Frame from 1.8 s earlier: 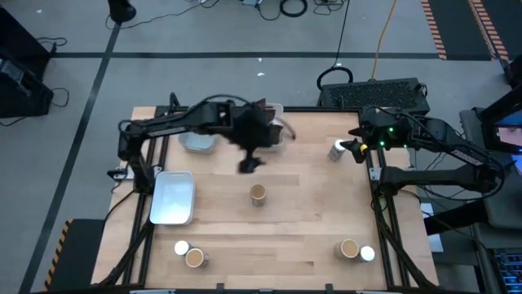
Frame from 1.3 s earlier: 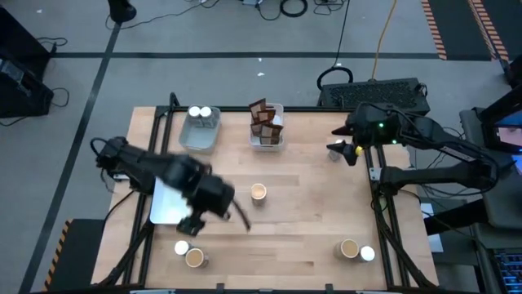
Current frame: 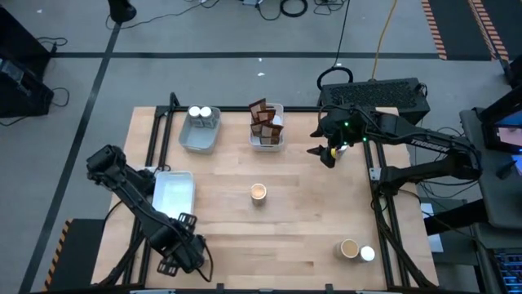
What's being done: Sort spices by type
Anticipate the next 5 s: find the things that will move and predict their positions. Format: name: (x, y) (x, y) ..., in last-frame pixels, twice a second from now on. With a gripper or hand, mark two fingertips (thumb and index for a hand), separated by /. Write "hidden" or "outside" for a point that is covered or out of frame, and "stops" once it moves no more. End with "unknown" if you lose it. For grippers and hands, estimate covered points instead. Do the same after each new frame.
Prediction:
robot's left gripper: (186, 239)/(179, 258) (185, 239)/(177, 257) (185, 238)/(178, 256) (183, 240)/(178, 253) (187, 222)/(184, 235) (212, 192)/(209, 204) (217, 143)/(211, 154) (205, 117)/(197, 126) (203, 118)/(194, 125) (202, 125)/(193, 131) (204, 126)/(195, 131)

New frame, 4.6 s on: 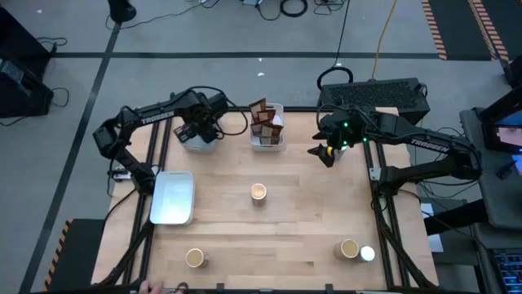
hand on the left: (182, 287)/(160, 281) (184, 285)/(162, 277) (187, 281)/(164, 276) (184, 279)/(161, 277) (179, 279)/(155, 280) (167, 287)/(148, 292) outside outside outside outside outside
robot's left gripper: (204, 125)/(195, 131) (204, 125)/(196, 131) (209, 126)/(199, 133) (209, 122)/(201, 131) (208, 119)/(200, 129) (204, 116)/(199, 128) (206, 123)/(213, 133) (198, 124)/(210, 127) stops

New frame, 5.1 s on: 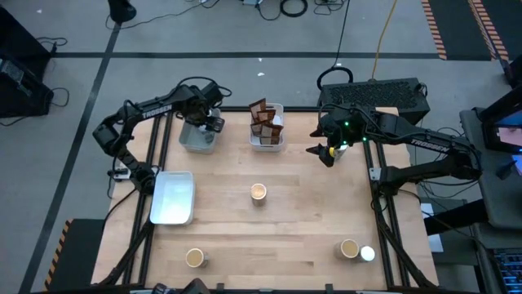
robot's left gripper: (199, 124)/(209, 128) (193, 122)/(201, 129) (189, 118)/(196, 125) (187, 116)/(195, 125) (183, 118)/(192, 128) (194, 121)/(203, 131) (242, 139)/(245, 155) (260, 126)/(262, 144) (270, 122)/(270, 139) stops
robot's right gripper: (306, 149)/(310, 137) (306, 150)/(310, 137) (307, 150)/(311, 138) (306, 150)/(310, 137) (306, 150)/(310, 137) (306, 150)/(310, 137) (307, 158)/(310, 147) (330, 205)/(330, 195) (357, 246)/(363, 233) (367, 261)/(371, 244) (369, 265)/(374, 245)

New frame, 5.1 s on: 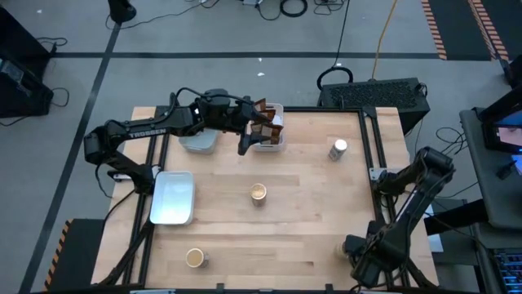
robot's left gripper: (272, 121)/(271, 138) (272, 120)/(272, 137) (272, 120)/(272, 137) (272, 120)/(272, 137) (272, 120)/(272, 137) (270, 123)/(271, 139) (269, 127)/(270, 142) (266, 127)/(269, 141) (266, 126)/(268, 140) (260, 110)/(262, 125) (284, 134)/(283, 150)
robot's right gripper: (368, 266)/(373, 247) (363, 267)/(368, 249) (367, 262)/(370, 252) (374, 230)/(380, 222) (341, 191)/(346, 182) (306, 165)/(306, 156) (298, 163)/(297, 154) (298, 165)/(296, 152) (301, 162)/(299, 147) (321, 158)/(324, 142) (329, 159)/(337, 147)

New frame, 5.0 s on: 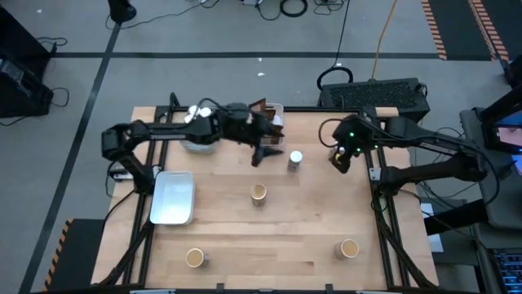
spice jar with white lid: (294, 161) (294, 161) (294, 161) (294, 161) (294, 161) (294, 161) (294, 161) (286, 152) (272, 144) (248, 137) (223, 129)
robot's left gripper: (284, 134)/(283, 150) (304, 149)/(301, 165) (305, 153)/(301, 167) (299, 151)/(296, 165) (299, 151)/(296, 166) (300, 151)/(296, 165) (299, 153)/(297, 163) (298, 147)/(295, 158) (272, 130)/(270, 142) (232, 114)/(232, 124) (210, 116)/(212, 125)

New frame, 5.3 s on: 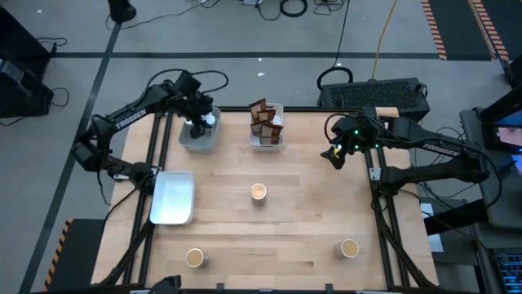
robot's left gripper: (210, 117)/(211, 126) (210, 117)/(211, 127) (209, 116)/(210, 126) (209, 116)/(210, 127) (207, 116)/(209, 127) (205, 114)/(207, 126) (205, 115)/(207, 126) (203, 113)/(206, 128) (203, 104)/(206, 119) (239, 120)/(241, 136) (277, 128)/(278, 146)
robot's right gripper: (321, 155)/(329, 144) (321, 155)/(329, 144) (321, 155)/(329, 144) (321, 155)/(329, 144) (321, 155)/(329, 144) (321, 155)/(329, 144) (321, 155)/(329, 144) (321, 156)/(329, 145) (321, 156)/(329, 145) (324, 153)/(334, 142) (338, 148)/(352, 139)

